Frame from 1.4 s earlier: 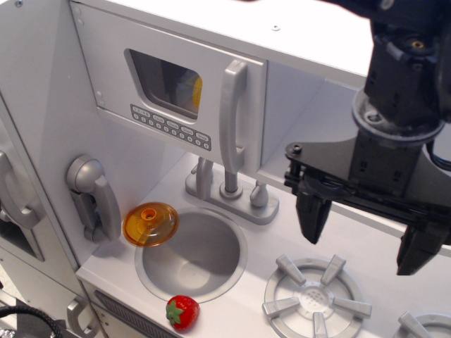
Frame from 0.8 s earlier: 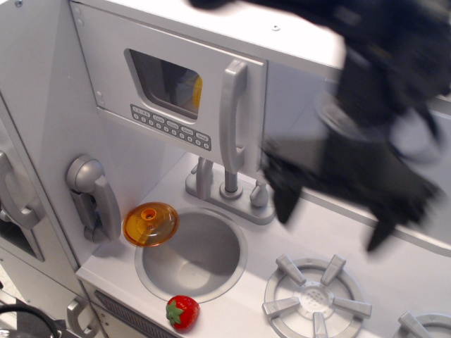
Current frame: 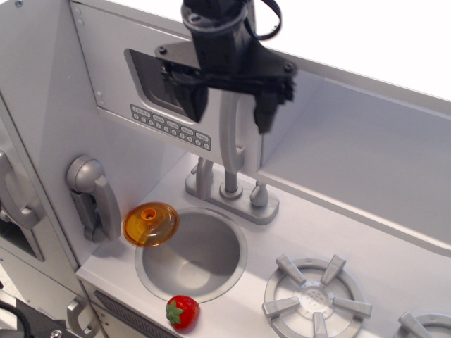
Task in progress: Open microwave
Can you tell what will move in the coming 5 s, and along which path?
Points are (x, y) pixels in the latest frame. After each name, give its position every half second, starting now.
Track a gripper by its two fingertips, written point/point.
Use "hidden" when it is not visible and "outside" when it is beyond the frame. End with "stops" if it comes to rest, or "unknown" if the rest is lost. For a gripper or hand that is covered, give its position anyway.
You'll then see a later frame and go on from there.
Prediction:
white microwave door with gray handle: (174, 88) (174, 87) (171, 91) (159, 101) (142, 111) (142, 111) (142, 111) (134, 115) (90, 127) (53, 134) (45, 134)
black two-finger gripper: (197, 122)/(264, 133) (205, 106)/(253, 115) (205, 104)/(236, 110) (180, 127)/(207, 138) (106, 178)/(163, 208) (213, 217)/(286, 254) (246, 177)/(315, 202) (198, 137)/(254, 156) (123, 161)/(174, 186) (69, 173)/(114, 204) (60, 166)/(106, 194)

